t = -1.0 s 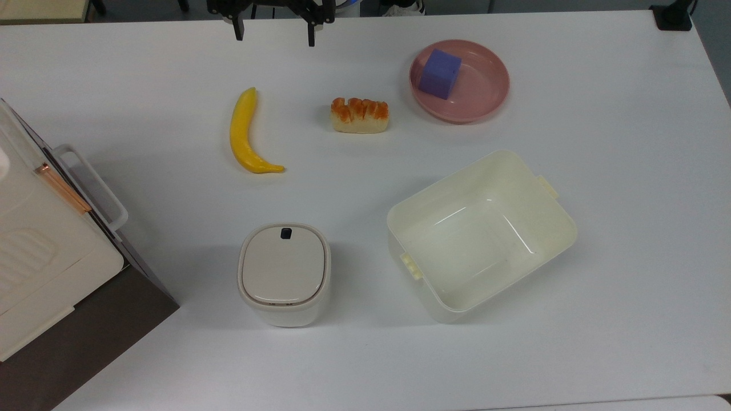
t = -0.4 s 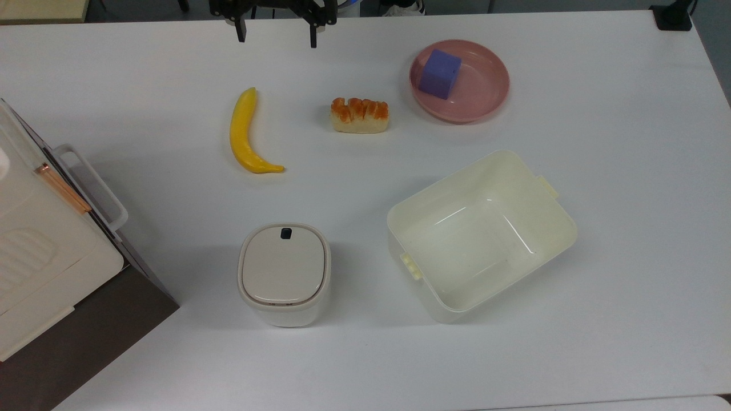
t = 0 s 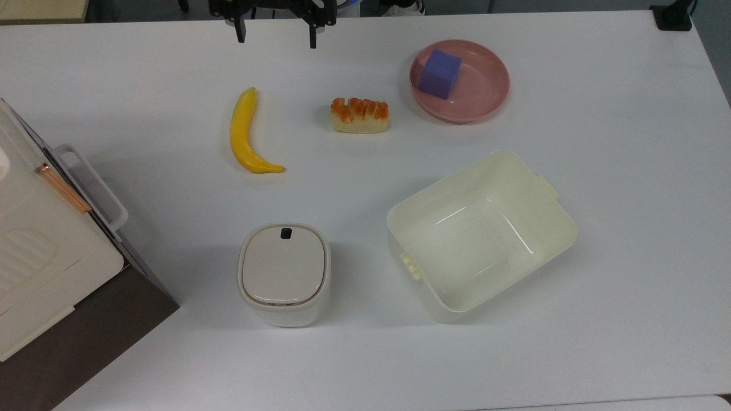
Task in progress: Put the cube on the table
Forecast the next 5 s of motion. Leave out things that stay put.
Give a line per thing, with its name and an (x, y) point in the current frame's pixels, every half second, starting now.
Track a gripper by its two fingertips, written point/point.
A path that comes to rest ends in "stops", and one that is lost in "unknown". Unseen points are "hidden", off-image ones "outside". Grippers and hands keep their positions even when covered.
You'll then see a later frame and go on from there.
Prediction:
purple cube: (440, 74) (440, 74) (440, 74) (440, 74) (440, 74) (440, 74) (443, 75) (428, 79) (385, 92) (327, 110) (307, 145)
gripper: (246, 38)/(310, 42) (249, 44)/(313, 47) (295, 50)/(358, 48) (347, 61)/(403, 57) (388, 59)/(437, 63) (420, 64)/(464, 74) (428, 68)/(468, 78) (439, 57)/(465, 63) (394, 74)/(424, 78) (308, 107)/(339, 109) (270, 109)/(323, 114)

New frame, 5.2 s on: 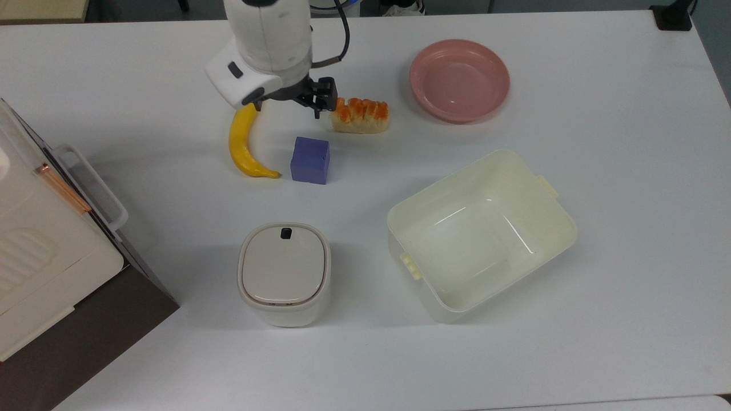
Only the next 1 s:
gripper: (264, 109)/(317, 115) (250, 84)/(310, 91) (258, 38)/(322, 47)

